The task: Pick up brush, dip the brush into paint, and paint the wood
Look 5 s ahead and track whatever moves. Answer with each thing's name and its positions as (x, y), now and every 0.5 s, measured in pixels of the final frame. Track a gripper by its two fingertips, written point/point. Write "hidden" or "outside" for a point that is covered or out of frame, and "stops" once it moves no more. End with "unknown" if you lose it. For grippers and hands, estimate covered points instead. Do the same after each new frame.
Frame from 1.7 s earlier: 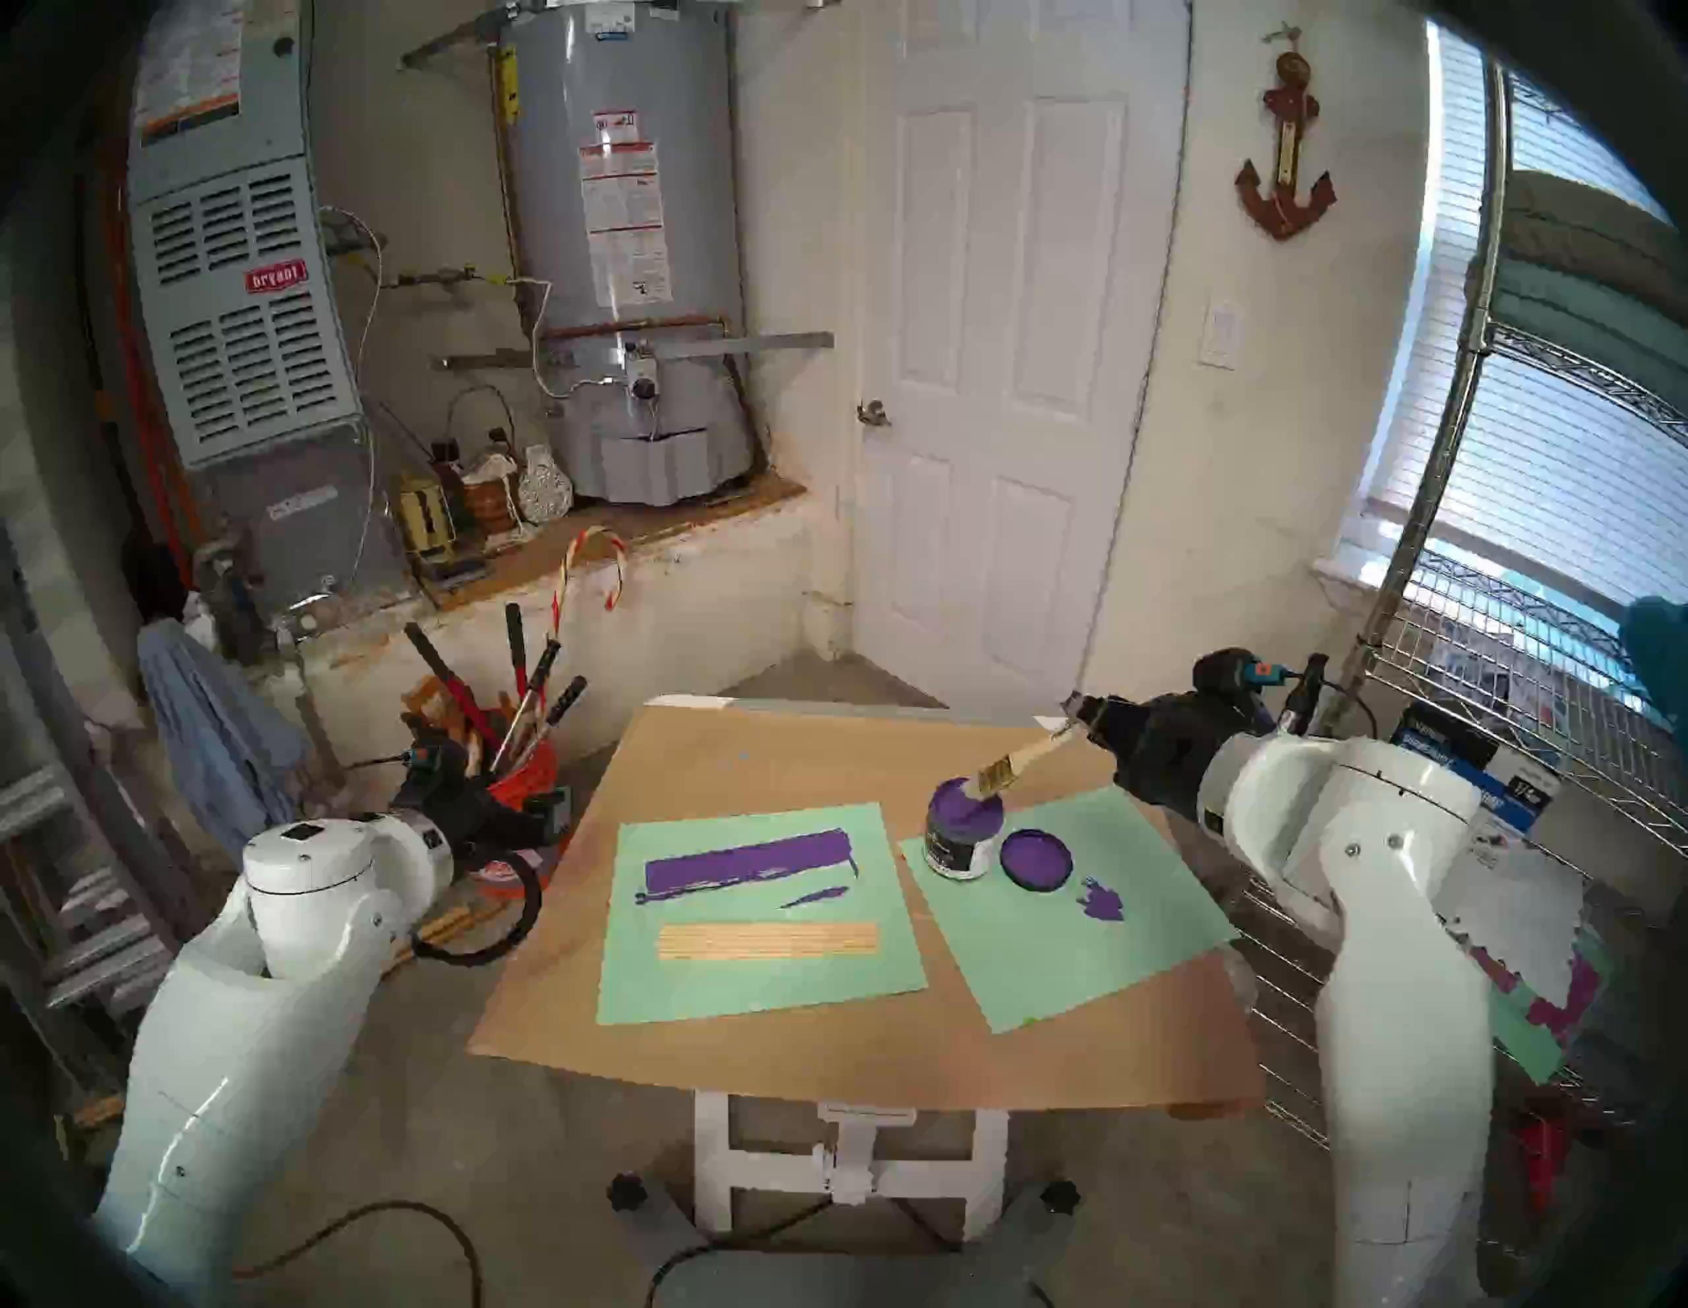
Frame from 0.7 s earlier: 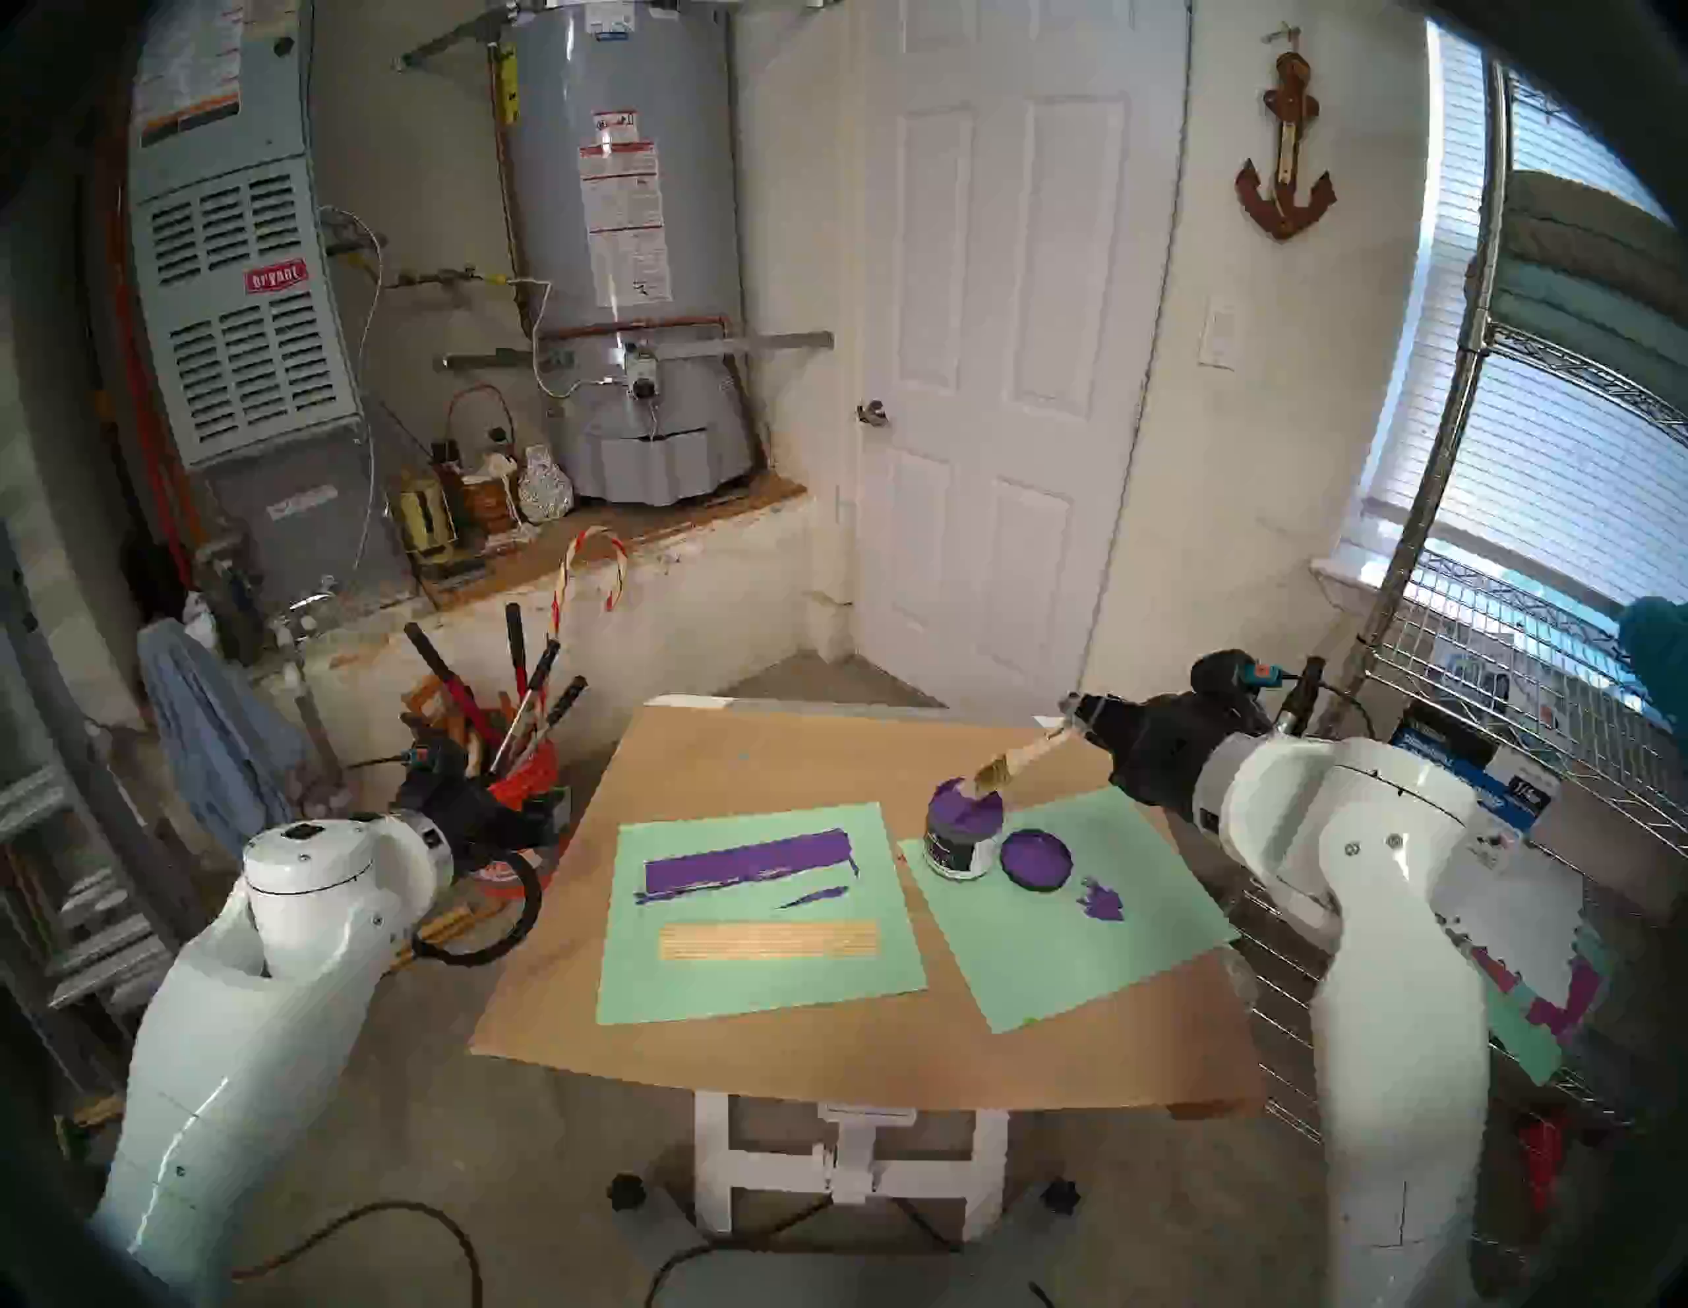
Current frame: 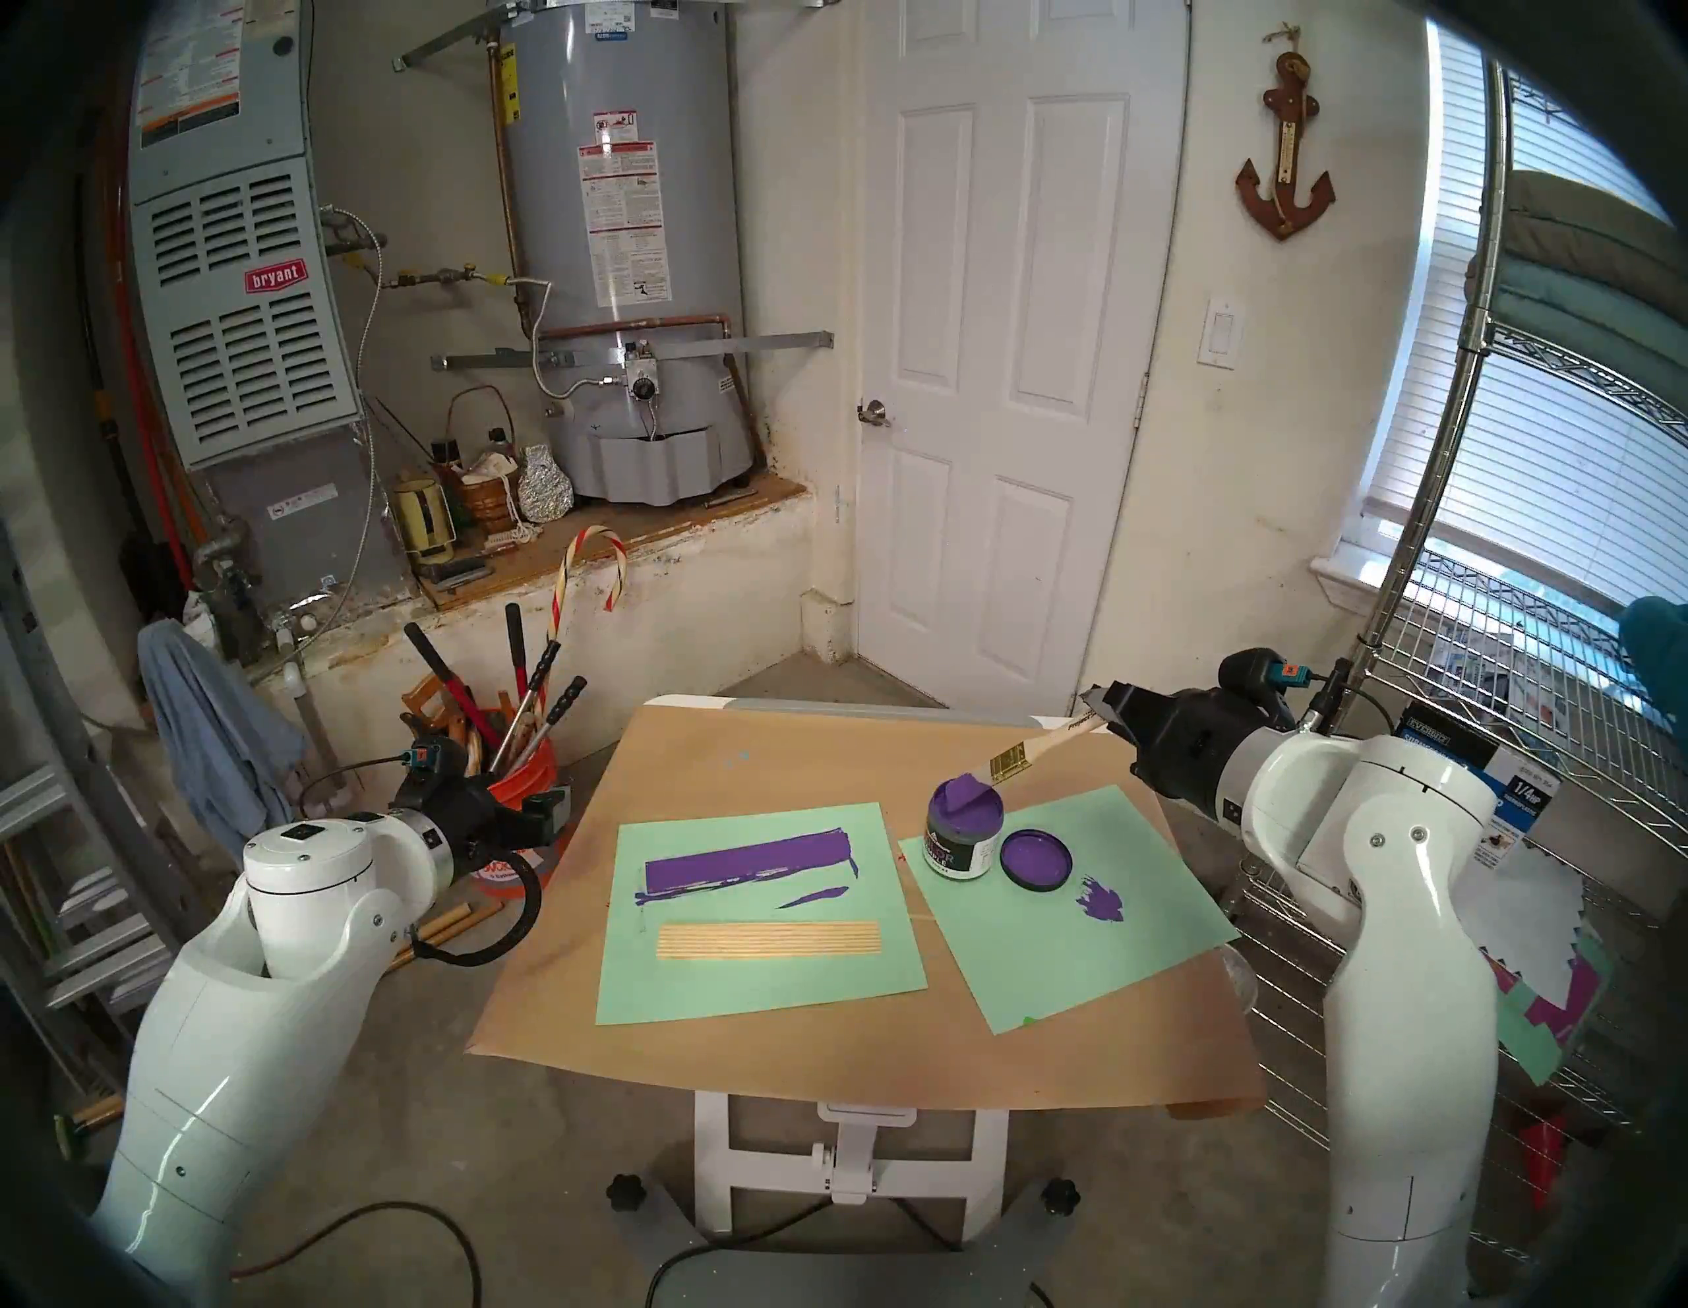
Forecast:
wooden-handled paintbrush: (1023, 754) (1025, 752) (1027, 749) (1029, 746) (976, 749) (883, 783) (823, 812) (784, 846) (759, 868) (746, 876) (736, 881)
robot's right gripper: (1092, 699)/(1090, 698) (1104, 696)/(1102, 694) (1109, 696)/(1107, 694) (1104, 698)/(1102, 696) (1058, 702)/(1057, 699) (962, 737)/(960, 735) (902, 765)/(900, 764) (867, 795)/(864, 793) (827, 819)/(825, 817) (811, 824)/(809, 822) (804, 826)/(801, 825)

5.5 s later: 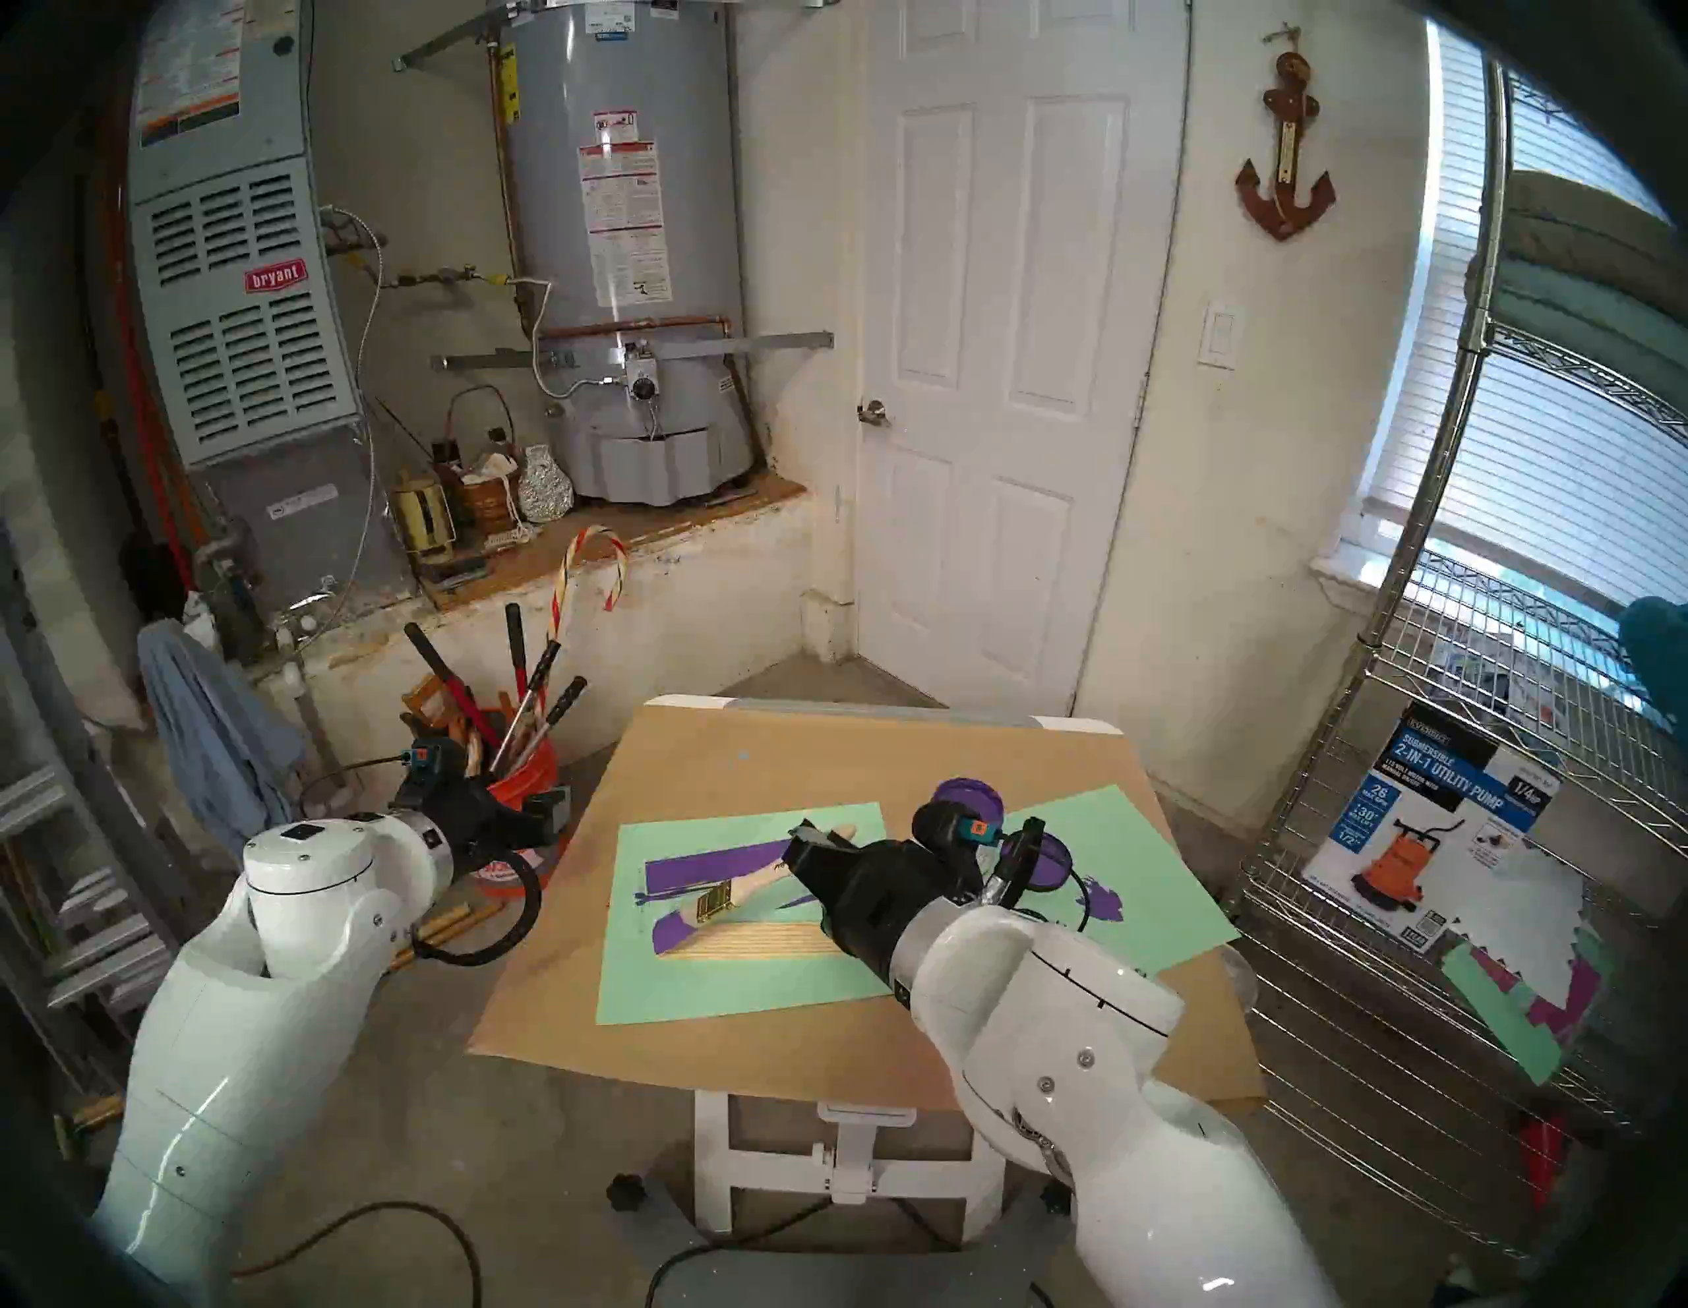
wooden-handled paintbrush: (731, 894) (729, 896) (731, 895) (734, 897) (738, 899) (749, 903) (762, 907) (776, 910) (790, 911) (804, 912) (819, 912)
robot's right gripper: (799, 837)/(796, 836) (793, 841)/(790, 840) (796, 843)/(793, 841) (797, 847)/(795, 846) (801, 848)/(798, 847) (813, 851)/(811, 849) (823, 858)/(820, 857) (838, 856)/(836, 855) (853, 855)/(851, 854) (869, 862)/(866, 862) (882, 861)/(880, 860)

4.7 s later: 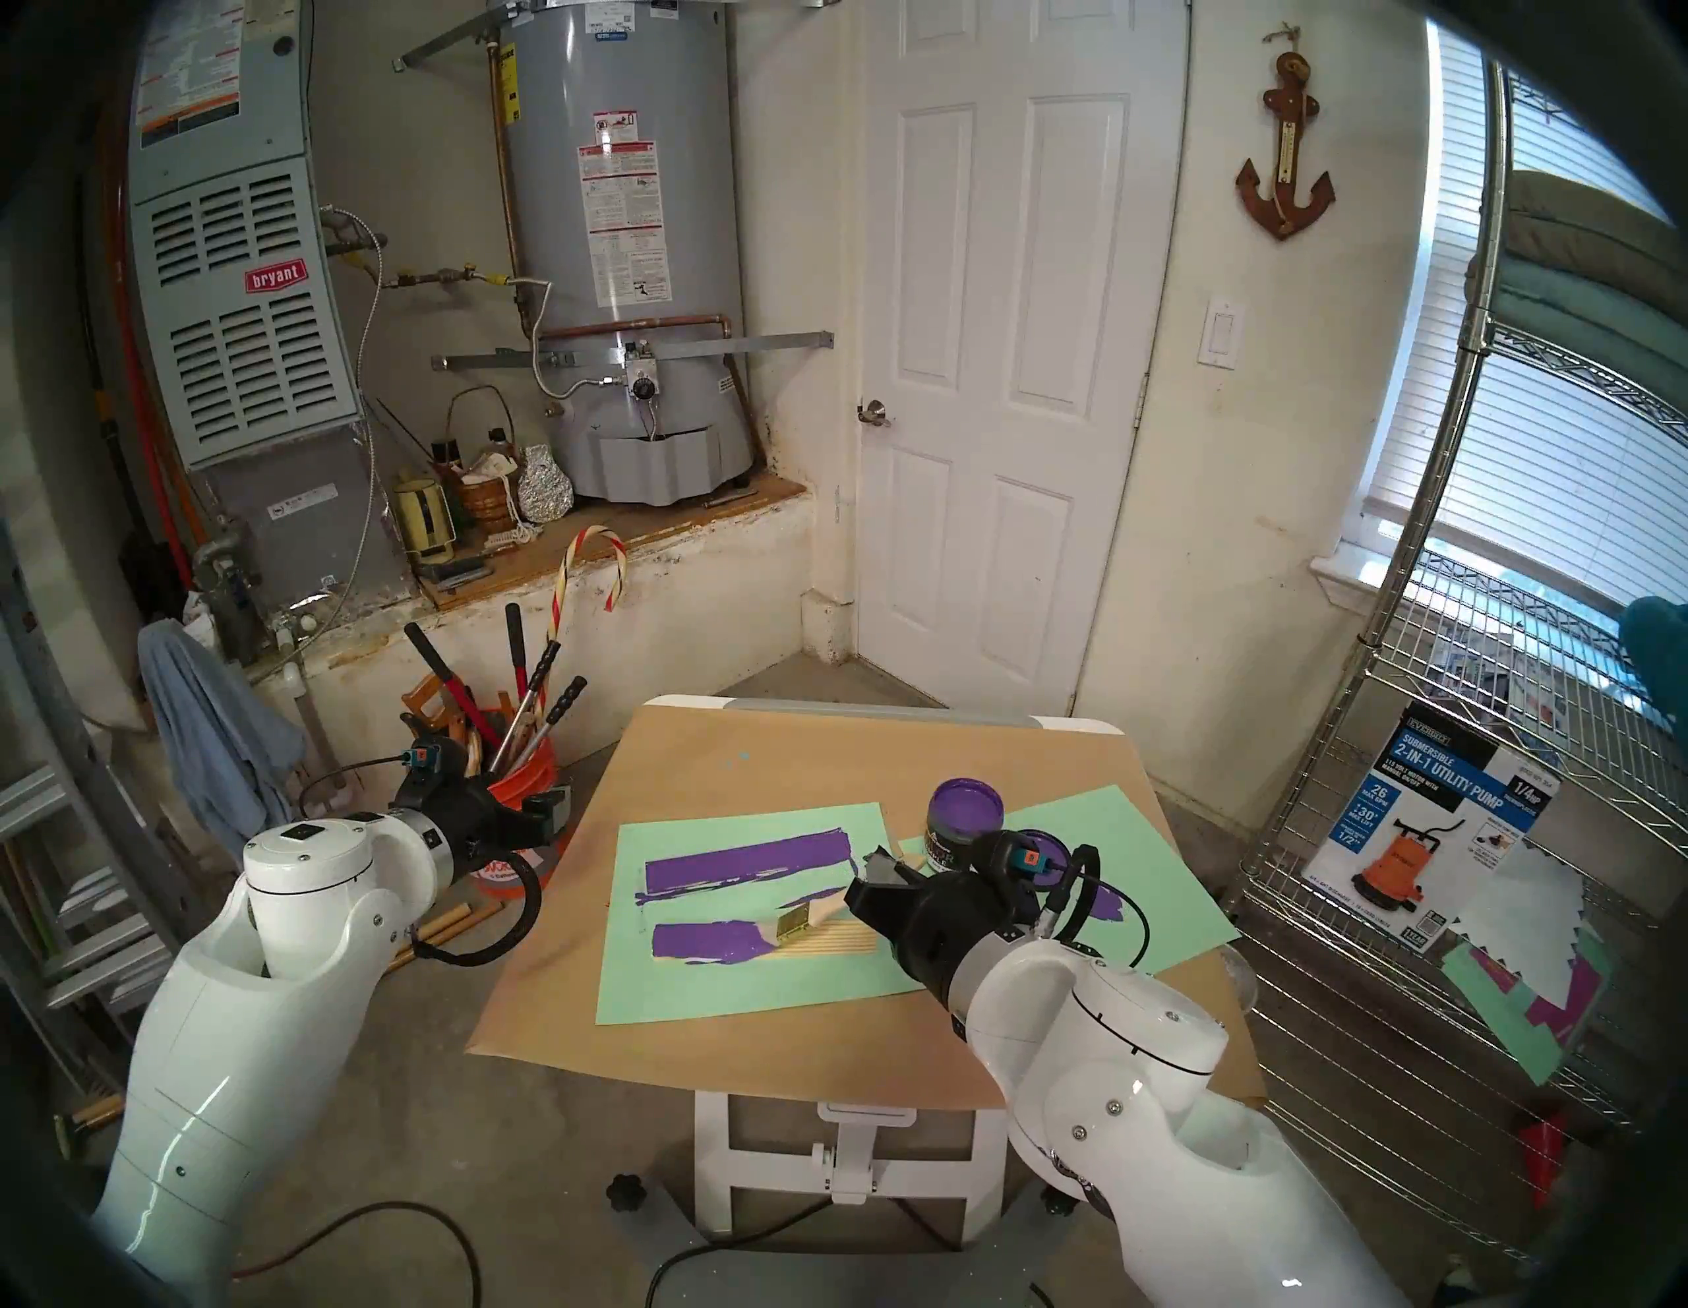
wooden-handled paintbrush: (810, 912) (826, 911) (841, 910) (860, 908) (878, 906) (896, 903) (915, 902) (933, 902) (947, 900) (950, 899) (936, 884)
robot's right gripper: (874, 863)/(872, 862) (885, 860)/(882, 859) (903, 856)/(901, 856) (925, 857)/(923, 856) (939, 852)/(937, 852) (955, 852)/(952, 851) (973, 851)/(970, 851) (989, 851)/(986, 851) (1001, 847)/(999, 847) (1003, 843)/(1000, 842) (998, 828)/(996, 827)

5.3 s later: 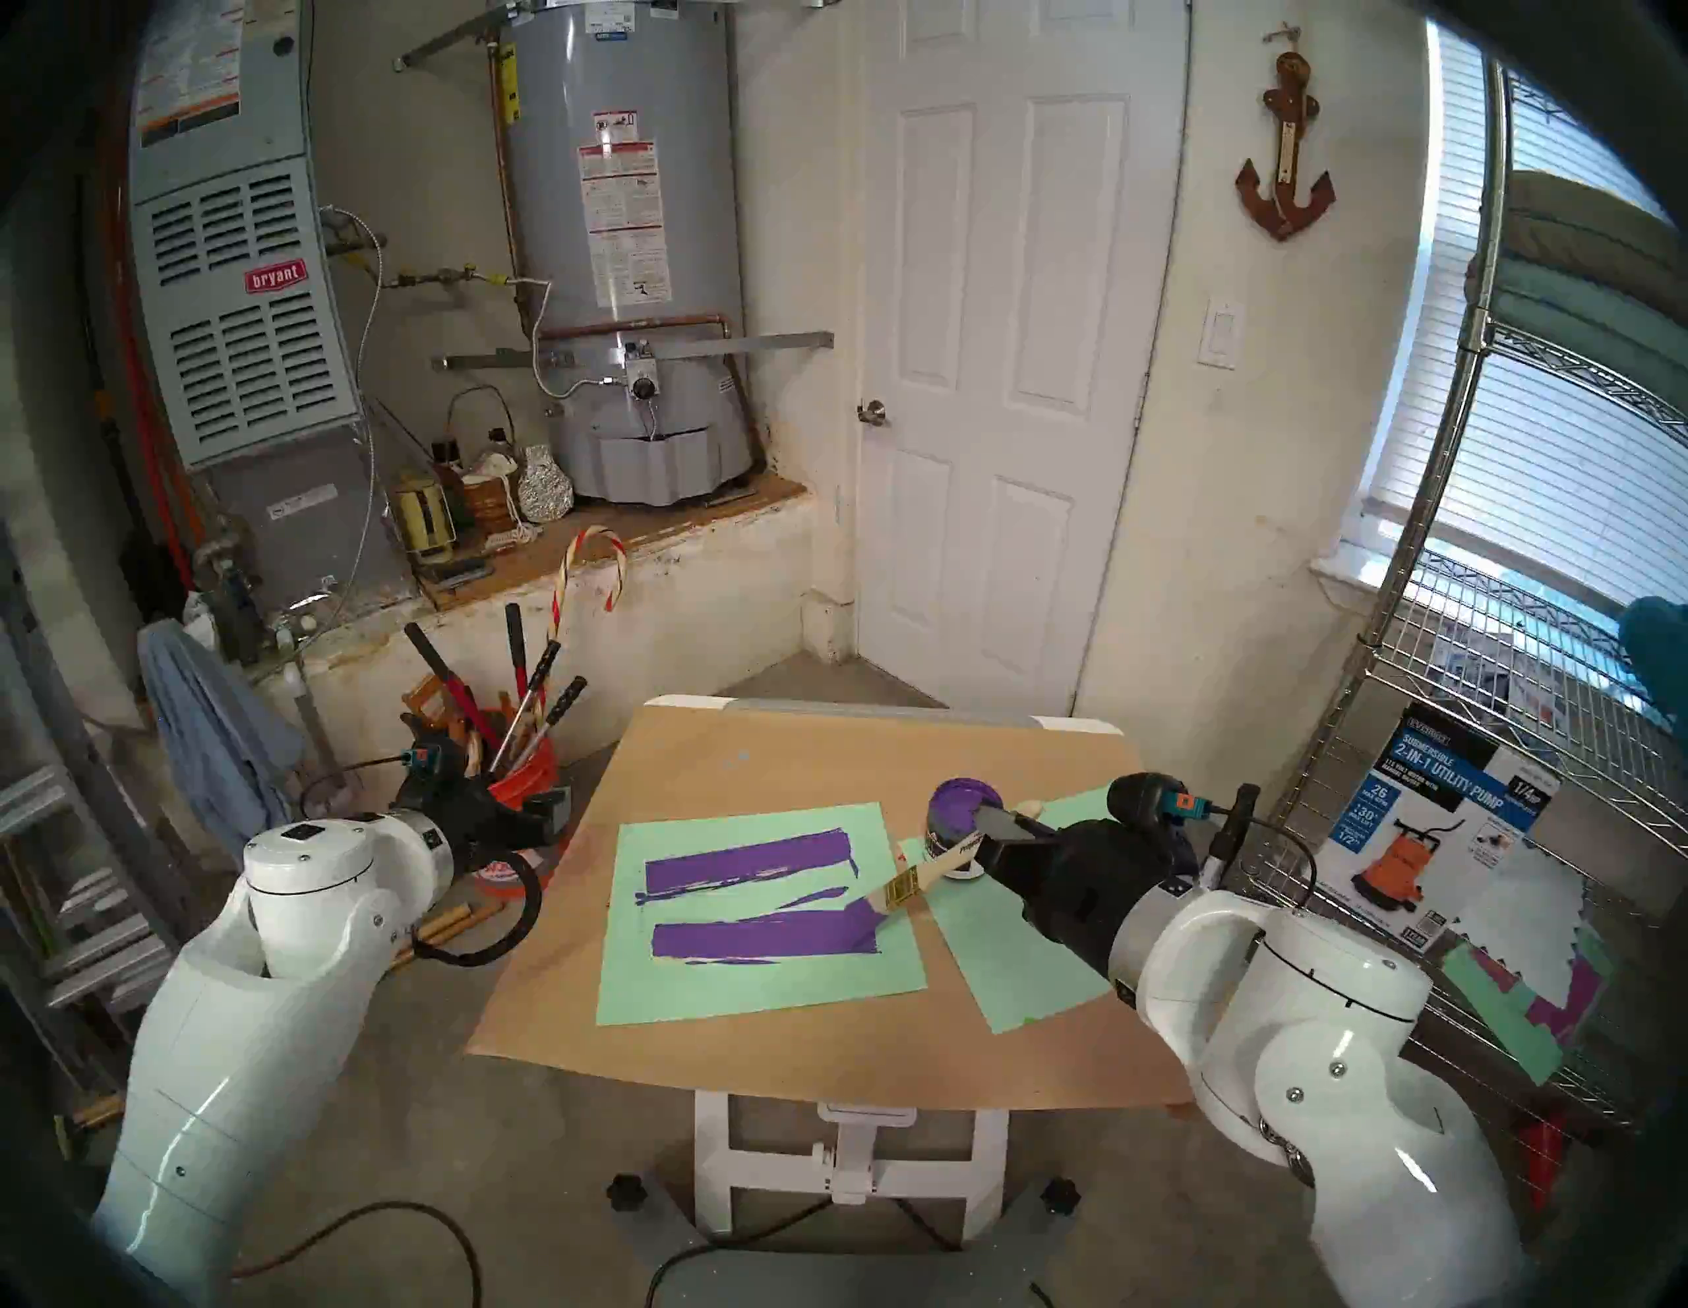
wooden-handled paintbrush: (926, 873) (838, 873) (756, 883) (728, 883) (722, 895) (718, 904) (719, 904) (722, 904) (729, 904) (737, 906) (753, 908)
robot's right gripper: (981, 814)/(978, 813) (897, 814)/(894, 813) (814, 829)/(812, 827) (783, 820)/(780, 819) (783, 840)/(780, 839) (780, 847)/(777, 846) (779, 847)/(776, 846) (779, 850)/(776, 849) (791, 852)/(788, 851) (799, 857)/(796, 856) (814, 856)/(812, 855)

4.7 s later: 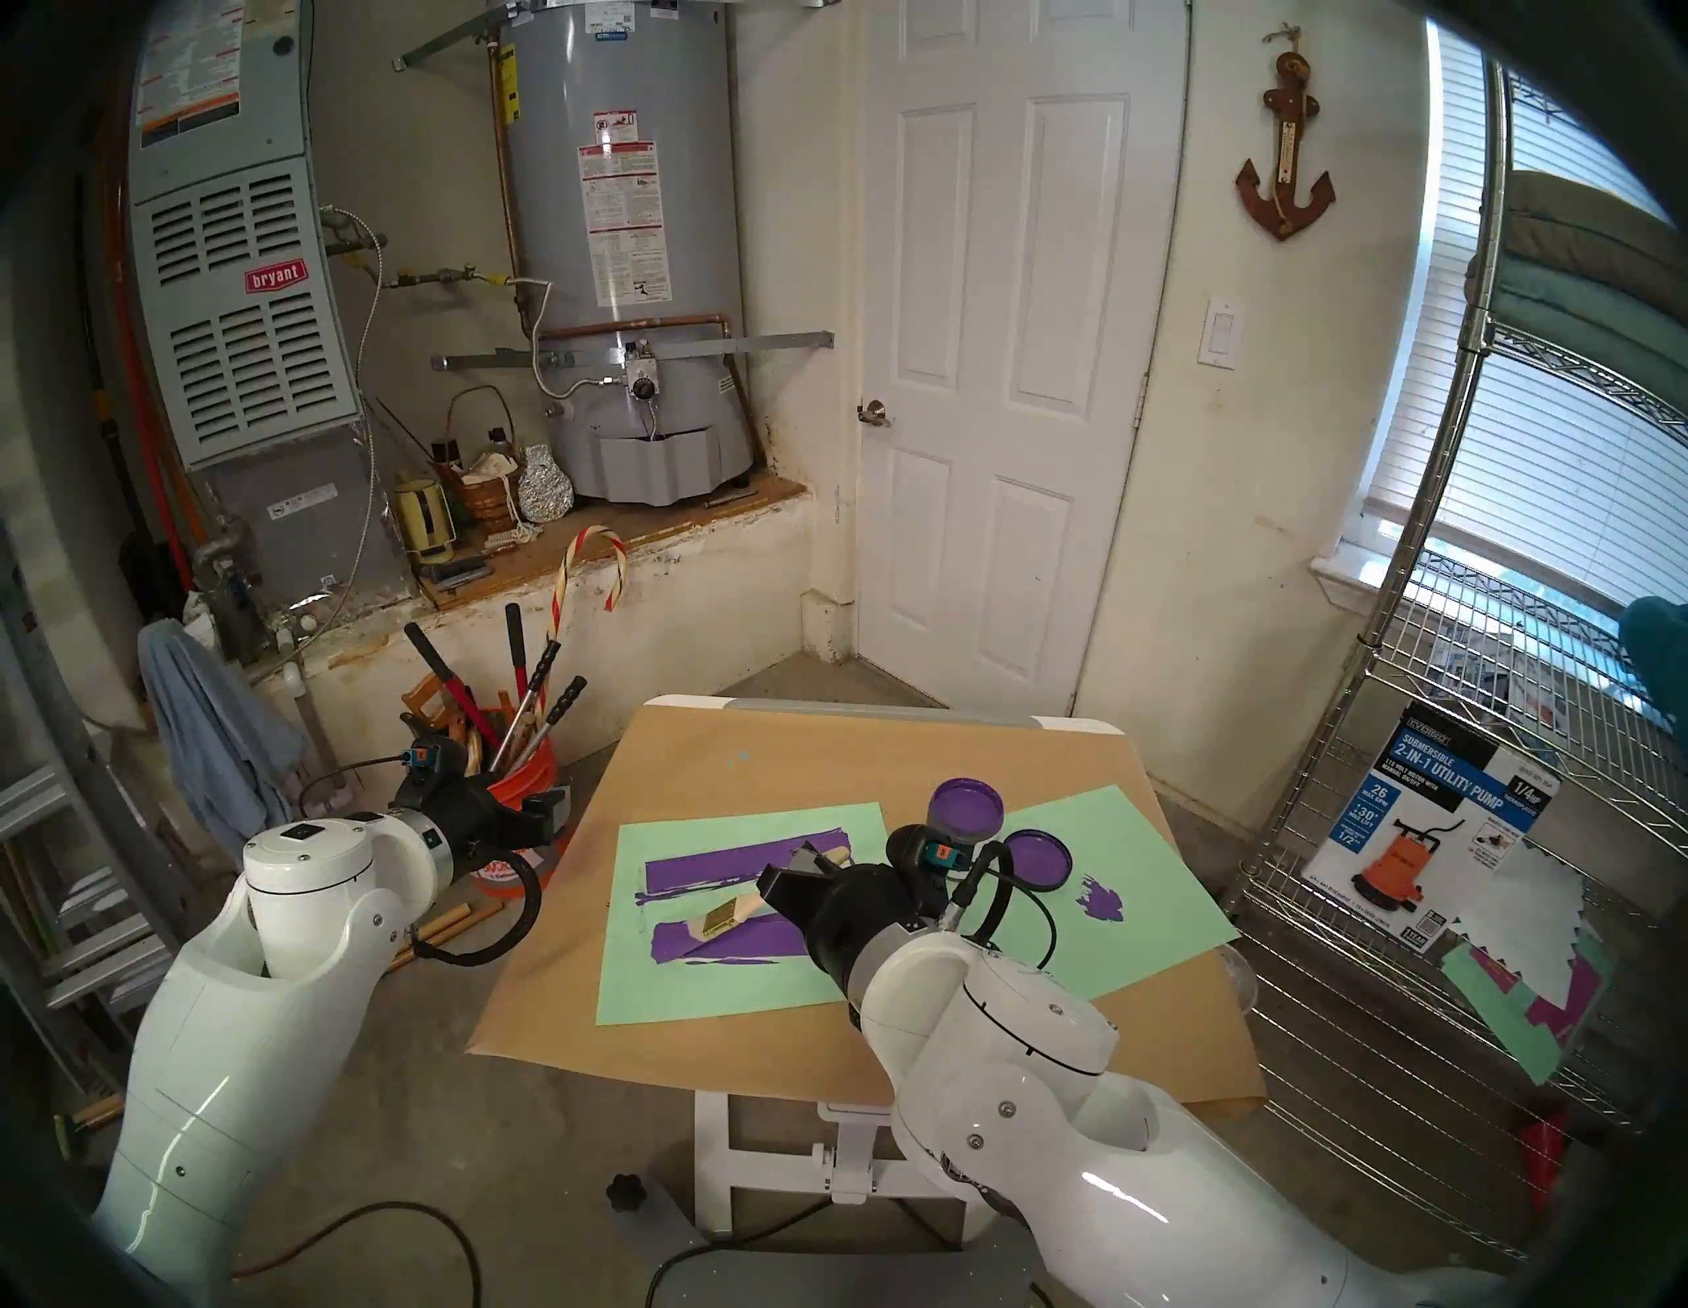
wooden-handled paintbrush: (738, 907) (763, 909) (793, 910) (831, 908) (866, 907) (891, 906) (914, 905) (936, 904) (941, 827) (966, 756) (1076, 724)
robot's right gripper: (800, 858)/(797, 857) (827, 858)/(825, 857) (855, 861)/(852, 860) (896, 859)/(894, 858) (930, 861)/(927, 860) (965, 860)/(963, 859) (994, 858)/(991, 858) (997, 852)/(994, 851) (986, 783)/(984, 782) (1047, 713)/(1046, 711) (1187, 692)/(1186, 689)

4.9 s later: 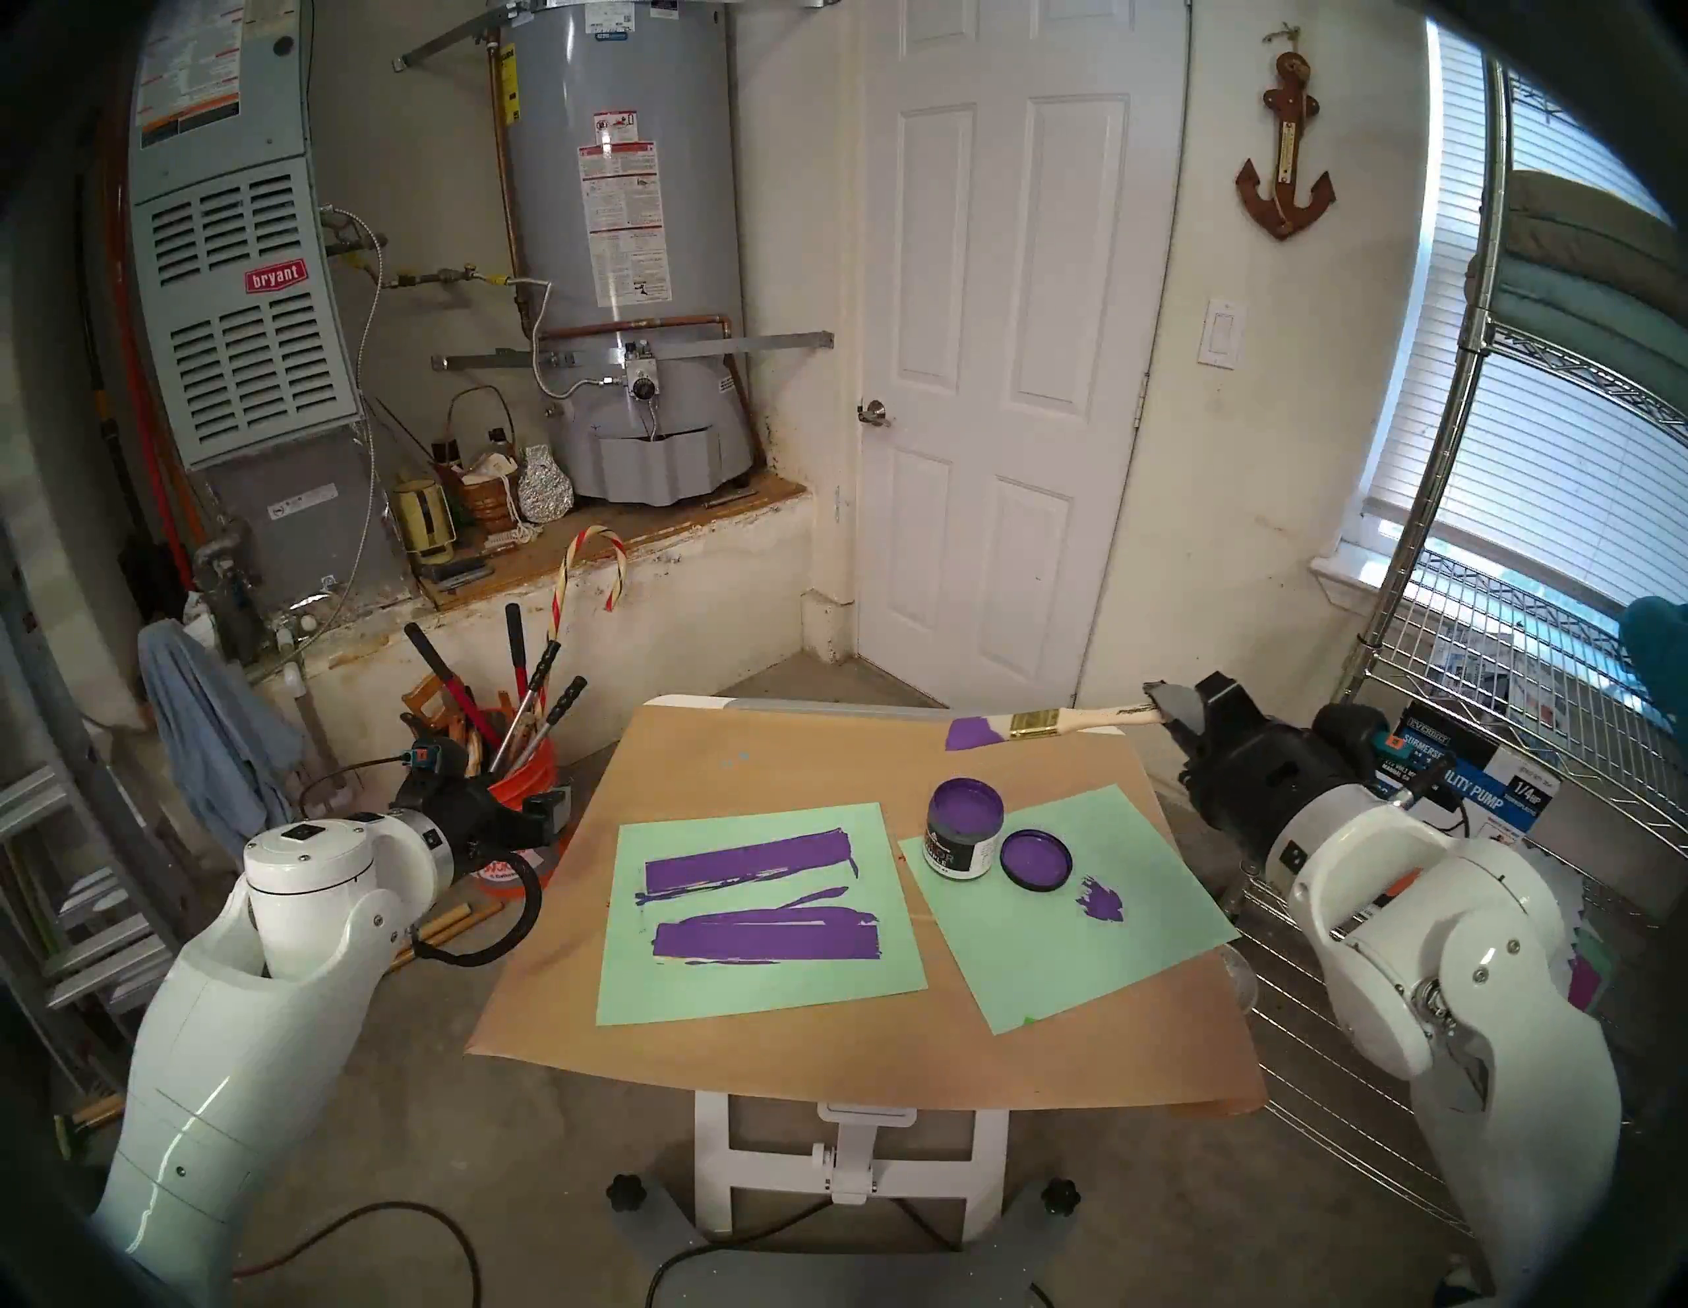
wooden-handled paintbrush: (1055, 723) (1158, 728) (1222, 777) (1235, 820) (1203, 836) (1168, 838) (1144, 838) (1126, 837) (1107, 836) stops
robot's right gripper: (1157, 692)/(1156, 689) (1264, 713)/(1263, 710) (1324, 768)/(1324, 765) (1343, 805)/(1342, 802) (1289, 812)/(1288, 809) (1249, 807)/(1248, 805) (1221, 812)/(1220, 810) (1200, 807)/(1198, 805) (1181, 807)/(1180, 805) stops

